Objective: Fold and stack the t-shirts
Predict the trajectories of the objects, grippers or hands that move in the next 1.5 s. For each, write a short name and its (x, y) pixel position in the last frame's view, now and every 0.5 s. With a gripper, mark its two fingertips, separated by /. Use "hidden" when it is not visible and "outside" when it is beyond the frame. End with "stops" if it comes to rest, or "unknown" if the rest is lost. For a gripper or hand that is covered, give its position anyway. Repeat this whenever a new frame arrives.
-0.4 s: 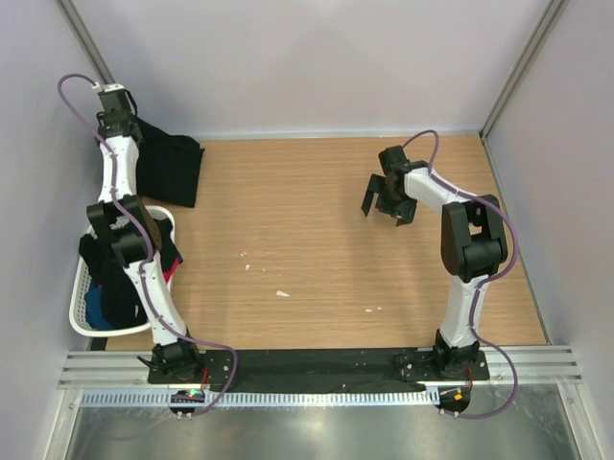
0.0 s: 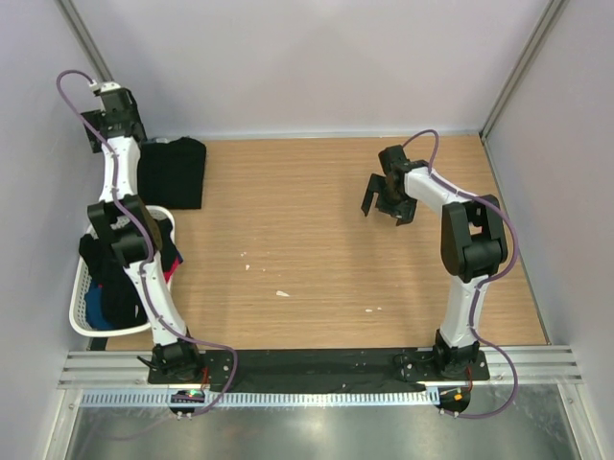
robot's left gripper: (98, 145)/(129, 138) (125, 171)/(156, 159) (151, 171)/(182, 156) (153, 224)/(187, 209)
robot's right gripper: (368, 215)/(397, 224) (366, 208)/(396, 216) (380, 149)/(413, 158) (422, 180)/(457, 192)

